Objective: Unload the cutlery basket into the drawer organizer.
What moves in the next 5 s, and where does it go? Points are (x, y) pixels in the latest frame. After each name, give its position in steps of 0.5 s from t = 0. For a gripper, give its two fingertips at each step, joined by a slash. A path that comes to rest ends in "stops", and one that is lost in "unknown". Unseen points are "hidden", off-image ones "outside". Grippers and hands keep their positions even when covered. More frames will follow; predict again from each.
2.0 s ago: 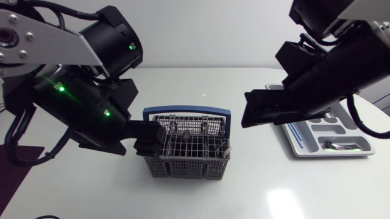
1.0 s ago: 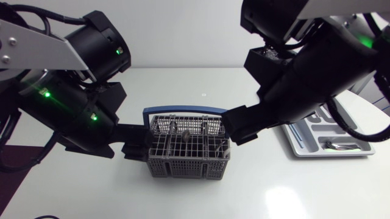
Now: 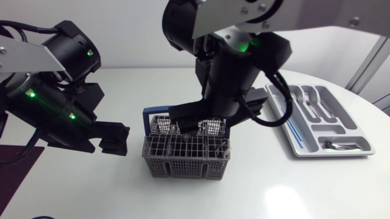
robot's left gripper: (92, 155)/(126, 159) (87, 157)/(118, 165) (98, 155)/(124, 166) (104, 154)/(129, 165) (106, 153)/(131, 164) (108, 154)/(132, 166) (126, 153)/(147, 167) (133, 149)/(154, 164) stops
robot's right gripper: (193, 137)/(230, 128) (171, 140)/(206, 132) (170, 145)/(201, 138) (175, 143)/(202, 137) (176, 141)/(203, 136) (175, 140)/(199, 136) (176, 139)/(196, 135) (179, 135)/(194, 133) (183, 135)/(192, 134) (185, 130)/(188, 130) (184, 127)/(184, 127)

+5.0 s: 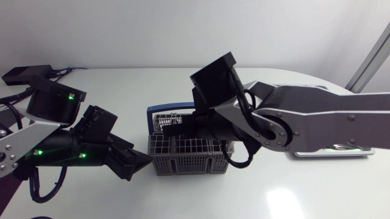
gray cutlery basket with blue handle: (190, 142) (193, 145) (194, 145) (194, 145) (194, 145) (193, 144) (193, 143) (195, 143) (197, 144) (198, 145) (198, 147)
pale silver utensil: (225, 148) (229, 152) (230, 154) (230, 154) (230, 154) (230, 152) (229, 150) (232, 150) (235, 150) (236, 151) (237, 152)
robot's left gripper: (133, 150)/(153, 166) (133, 152)/(153, 167) (135, 152)/(155, 169) (136, 152)/(156, 169) (136, 151)/(156, 169) (136, 151)/(156, 168) (136, 153)/(156, 170) (137, 154)/(157, 172) (138, 154)/(158, 172) stops
robot's right gripper: (184, 127)/(184, 127) (187, 129)/(187, 129) (185, 135)/(199, 133) (182, 140)/(206, 137) (184, 137)/(200, 135) (191, 137)/(194, 136) (188, 135)/(188, 135) (189, 133)/(189, 133) (191, 131)/(191, 131) (194, 133)/(194, 133) (195, 128)/(195, 128)

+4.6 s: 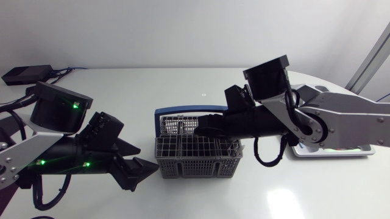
gray cutlery basket with blue handle: (198, 145) (198, 147) (199, 149) (198, 153) (197, 156) stops
metal teaspoon: hidden hidden hidden (194, 141) (194, 141) (195, 137) (198, 133) (216, 131) (257, 122) hidden hidden
pale silver utensil: (236, 151) (237, 153) (238, 155) (238, 158) stops
robot's left gripper: (140, 156)/(159, 174) (140, 156)/(159, 175) (140, 156)/(160, 175) (140, 156)/(160, 175) (140, 155)/(160, 174) (141, 155)/(160, 174) (141, 155)/(161, 174) (142, 157)/(162, 176) (141, 159)/(161, 179) (142, 164)/(162, 185) (143, 163)/(166, 184)
robot's right gripper: (194, 133)/(194, 133) (195, 128)/(195, 128) (197, 127)/(197, 127) (191, 134)/(191, 134) (189, 138)/(189, 138) (192, 132)/(192, 132) (196, 130)/(196, 130) (215, 134)/(215, 134) (256, 122)/(256, 122) (300, 123)/(300, 123) (330, 135)/(330, 135)

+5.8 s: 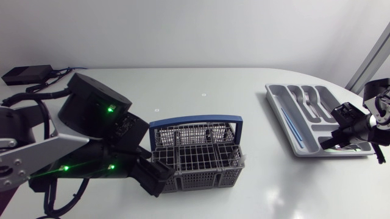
robot's left gripper: (149, 160)/(174, 179) (155, 161)/(182, 179) (155, 163)/(184, 179) stops
robot's right gripper: (335, 141)/(335, 141) (329, 147)/(343, 141) (307, 143)/(327, 135) (273, 147)/(297, 145) (248, 159)/(277, 164) (239, 156)/(270, 169) (240, 153)/(270, 169) (241, 153)/(263, 166) (240, 154)/(254, 162) (242, 158)/(249, 162) (240, 156)/(246, 159)

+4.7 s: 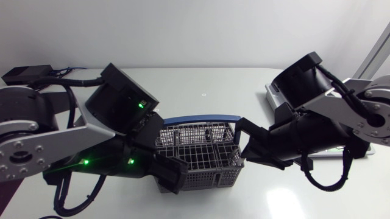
pale silver utensil: (238, 161) (236, 160) (235, 160) (233, 160) (234, 159) (242, 154) (249, 148) (274, 147) (302, 147) (322, 146) (342, 144)
robot's left gripper: (157, 165)/(187, 180) (157, 165)/(187, 180) (157, 165)/(187, 180) (157, 166)/(187, 182) (157, 166)/(187, 181) (158, 166)/(187, 182) (158, 167)/(188, 183) (159, 170)/(189, 186) (161, 174)/(189, 198) (159, 171)/(185, 199) (156, 173)/(182, 202)
robot's right gripper: (241, 157)/(247, 160) (240, 157)/(245, 160) (241, 158)/(242, 158) (240, 159)/(240, 159) (241, 157)/(241, 157) (248, 151)/(248, 151) (257, 142)/(257, 142) (285, 131)/(285, 131) (320, 142)/(320, 142) (349, 146)/(349, 146) (356, 134)/(356, 134)

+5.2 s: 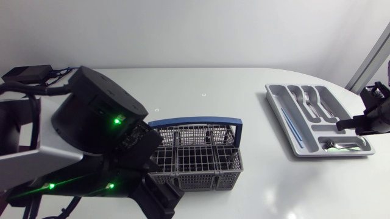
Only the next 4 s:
pale silver utensil: (349, 144) (342, 147) stops
robot's right gripper: (356, 135)/(356, 135) (347, 143)/(349, 143) (339, 143)/(364, 140) (319, 146)/(350, 146) (285, 143)/(316, 146) (260, 137)/(292, 157) (245, 146)/(276, 166) (231, 136)/(258, 158) (227, 144)/(250, 161)

